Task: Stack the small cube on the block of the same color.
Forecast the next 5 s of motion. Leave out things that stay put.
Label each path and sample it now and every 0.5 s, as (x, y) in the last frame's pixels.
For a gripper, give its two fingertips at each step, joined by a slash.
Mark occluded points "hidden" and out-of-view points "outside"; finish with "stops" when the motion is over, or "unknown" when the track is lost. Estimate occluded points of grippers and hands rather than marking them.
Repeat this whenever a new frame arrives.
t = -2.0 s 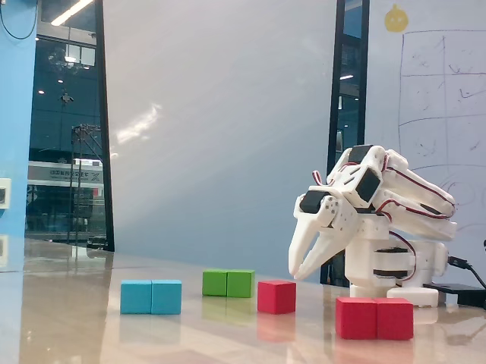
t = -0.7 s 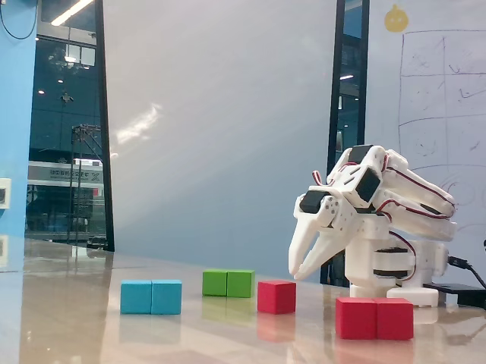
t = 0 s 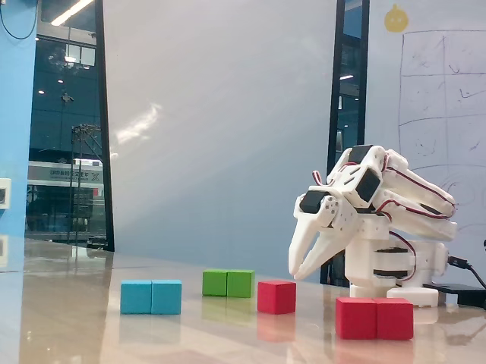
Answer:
gripper: (297, 277)/(297, 277) (297, 277)/(297, 277) (299, 281)/(299, 281) (279, 216)/(279, 216) (287, 220)/(287, 220) (288, 238)/(288, 238) (286, 246)/(286, 246) (286, 248)/(261, 251) (297, 262)/(260, 270) (297, 288)/(260, 295) (294, 297)/(261, 302)

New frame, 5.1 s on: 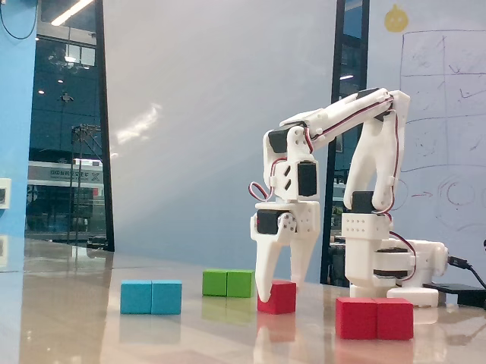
small red cube: (276, 297) (280, 297) (285, 290) (275, 257) (266, 224) (303, 203) (361, 193) (396, 208) (379, 240) (374, 267) (372, 279)
gripper: (294, 297)/(267, 302) (295, 299)/(275, 302) (298, 297)/(279, 301) (287, 260)/(268, 262) (277, 223)/(256, 220) (306, 222)/(291, 219) (376, 200)/(377, 191) (412, 216)/(418, 210) (383, 249)/(383, 247) (382, 275)/(381, 279) (382, 278)/(381, 283)

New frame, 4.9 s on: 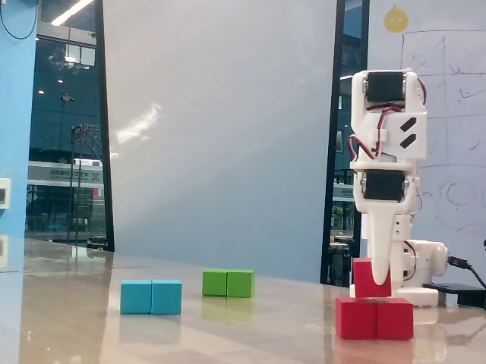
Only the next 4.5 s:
gripper: (382, 278)/(381, 283) (382, 277)/(381, 285) (325, 274)/(308, 280) (245, 265)/(211, 268) (223, 247)/(217, 245) (263, 259)/(263, 258) (283, 261)/(283, 261) (295, 276)/(295, 276) stops

